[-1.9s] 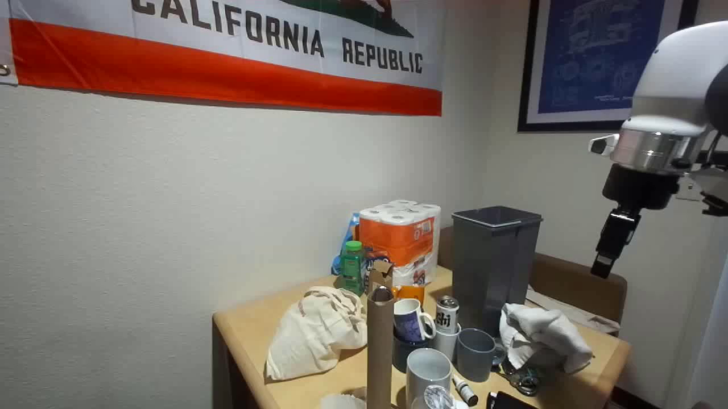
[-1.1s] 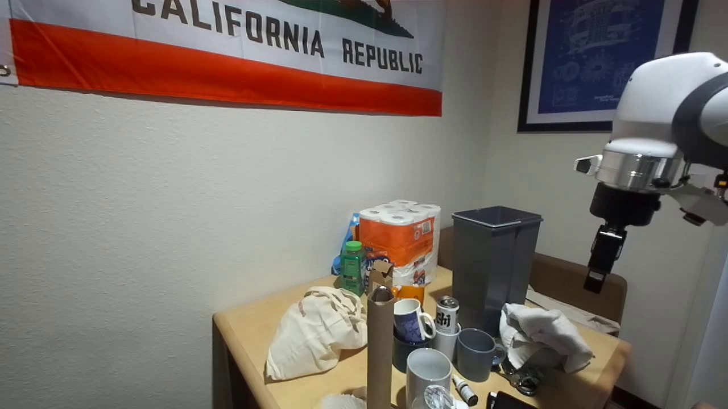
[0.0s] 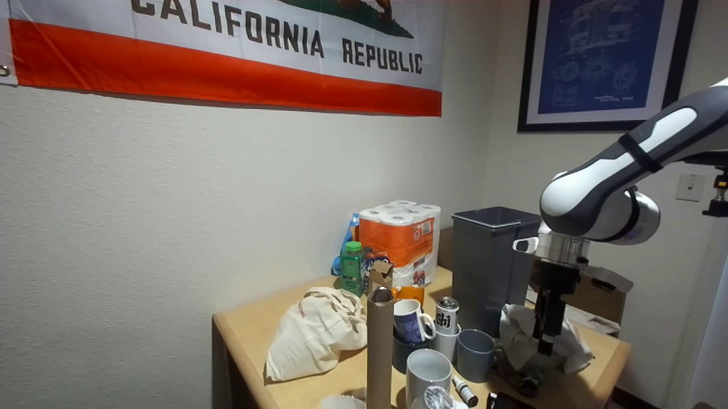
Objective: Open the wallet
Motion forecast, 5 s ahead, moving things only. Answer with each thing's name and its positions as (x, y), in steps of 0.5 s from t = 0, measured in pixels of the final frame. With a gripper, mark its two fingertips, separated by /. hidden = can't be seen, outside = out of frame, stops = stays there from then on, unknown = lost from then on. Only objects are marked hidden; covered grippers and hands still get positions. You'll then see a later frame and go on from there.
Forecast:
gripper: (538, 338)/(544, 352) (536, 343)/(541, 357) (530, 359)/(533, 372) (529, 376)/(533, 387) (523, 392)/(527, 401) (520, 405)/outside (518, 401)/(520, 404) (522, 397)/(522, 397) (520, 396)/(523, 400) (520, 388)/(524, 397) (528, 406)/outside

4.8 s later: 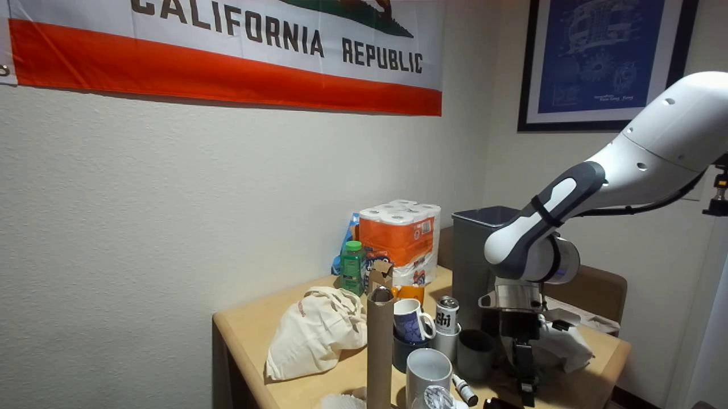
gripper: (524, 395)/(528, 405) outside outside outside outside outside outside outside outside outside outside

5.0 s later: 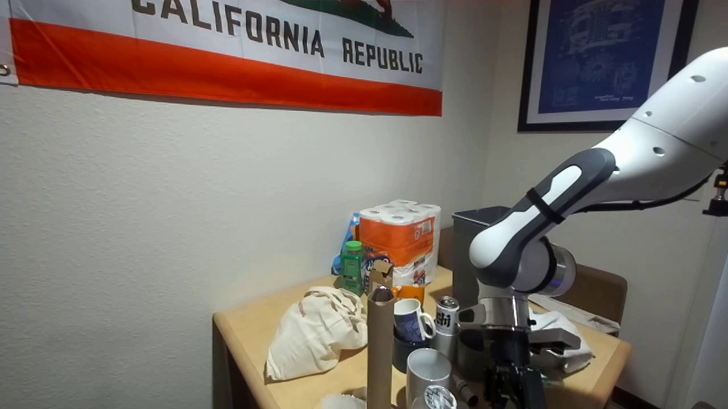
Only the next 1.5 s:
gripper: outside (492, 377)/(520, 399) (486, 313)/(503, 334) (482, 296)/(493, 321)

